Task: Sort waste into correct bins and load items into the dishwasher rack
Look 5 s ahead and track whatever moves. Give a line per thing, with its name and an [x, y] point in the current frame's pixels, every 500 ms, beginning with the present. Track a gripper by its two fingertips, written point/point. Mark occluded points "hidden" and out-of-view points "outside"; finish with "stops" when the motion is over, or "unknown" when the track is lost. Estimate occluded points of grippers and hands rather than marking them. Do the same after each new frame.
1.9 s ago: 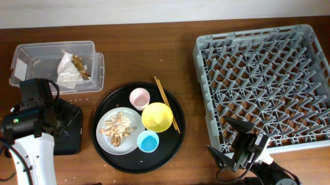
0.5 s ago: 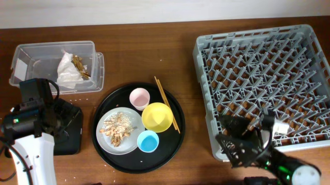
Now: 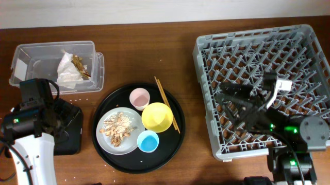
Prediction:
blue cup: [148, 141] [148, 141] hidden hidden hidden hidden hidden hidden [223, 77] [243, 64] [249, 62]
robot's right gripper: [217, 95]/[221, 84] [193, 90]/[216, 86] [138, 145]/[164, 127] [125, 160]/[143, 145] [134, 151]/[146, 141] [137, 150]/[146, 143] [140, 149]/[140, 149] [153, 122]/[153, 122] [244, 74]/[244, 74] [251, 60]/[251, 60] [258, 60]/[258, 60]

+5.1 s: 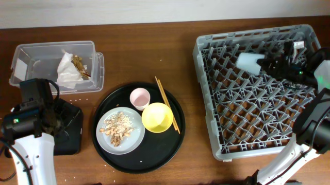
blue cup: [250, 63] [247, 70] [256, 72] [259, 81] stops
pink cup: [140, 99] [140, 99] [140, 99] [140, 99] hidden hidden [140, 99] hidden [196, 57] [249, 44] [246, 34]
wooden chopstick: [169, 106] [169, 106] [169, 106] [169, 106] [169, 106] [169, 106] [169, 106] [166, 104] [163, 102] stops
wooden chopstick: [166, 103] [166, 103] [166, 103] [166, 103] [166, 103] [166, 103] [165, 103] [162, 101] [160, 100] stops
robot's right gripper: [257, 61]/[257, 61] [256, 68]/[256, 68] [270, 74]/[270, 76] [288, 69]/[293, 74] [180, 102]/[190, 93] [132, 104]/[142, 96] [124, 101]/[132, 96] [128, 97]/[128, 97] [205, 41]/[205, 41] [243, 39]/[243, 39] [249, 32]/[249, 32]

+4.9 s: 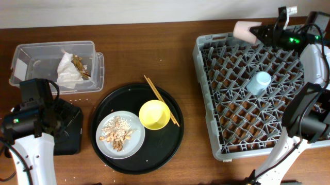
pink cup: [247, 31] [241, 46] [244, 47] [251, 53] [253, 59] hidden [253, 59] [253, 59] hidden hidden [253, 59]
yellow bowl: [155, 115] [155, 115] [155, 115] [155, 115] [155, 115] [155, 115] [155, 115] [154, 113] [180, 101] [215, 91] [261, 91]
robot's right gripper: [250, 30]/[250, 30] [246, 43]/[246, 43] [250, 45]/[250, 45] [265, 58]/[266, 60] [275, 41]/[280, 44] [168, 84]/[176, 82] [138, 104]/[146, 104] [140, 114]/[142, 114] [132, 115]/[132, 115] [219, 86]/[219, 86] [256, 87]/[256, 87]

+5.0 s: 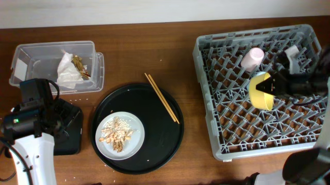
yellow bowl: [261, 91] [260, 95] [258, 98] [258, 103] [261, 114] stops
robot's right gripper: [256, 87]/[256, 87] [250, 83]/[250, 83] [254, 87]/[254, 87] [274, 96]/[275, 99] [271, 102]/[274, 104] [261, 109]/[261, 109] [275, 108]/[276, 108] [225, 84]/[241, 87] [159, 89]/[175, 82] [161, 96]/[170, 92] [159, 100]/[167, 97]

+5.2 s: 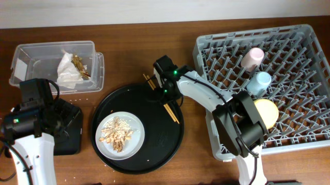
wooden chopstick: [163, 99] [163, 103] [162, 104] [161, 106] [162, 106] [164, 107] [175, 101] [198, 87] [212, 78] hidden hidden
wooden chopstick: [159, 98] [160, 101] [159, 102] [158, 104] [158, 104] [158, 104] [158, 104] [158, 104] [158, 104] [158, 104] [155, 106]
robot's right gripper: [160, 100]/[166, 98] [161, 106]/[164, 105] [159, 107]/[163, 105] [160, 102]/[163, 101] [158, 104]/[161, 102] [162, 105]/[165, 104] [165, 105]/[166, 105] [208, 62]/[208, 62] [209, 64]/[214, 63] [161, 89]/[167, 85] [153, 108]/[159, 104]

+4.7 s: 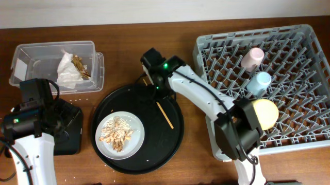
wooden chopstick: [158, 104] [154, 108] [156, 105] [195, 66] [212, 81] [212, 83] stops
grey plate with food scraps: [120, 136] [120, 136] [113, 117] stops
round black tray: [137, 128] [137, 128] [131, 121] stops
robot's left gripper: [52, 140]/[70, 114] [52, 140]/[70, 114] [52, 140]/[70, 114] [52, 140]/[70, 114] [52, 140]/[70, 114] [52, 140]/[70, 114] [52, 140]/[70, 114] [96, 132]/[119, 115] [120, 120]/[143, 115] [133, 115]/[146, 112] [135, 117]/[144, 115]
robot's right gripper: [156, 98]/[162, 94] [155, 110]/[161, 107] [159, 110]/[160, 110] [197, 67]/[198, 67] [209, 77]/[221, 76] [223, 65]/[249, 69] [274, 72]/[300, 87] stops

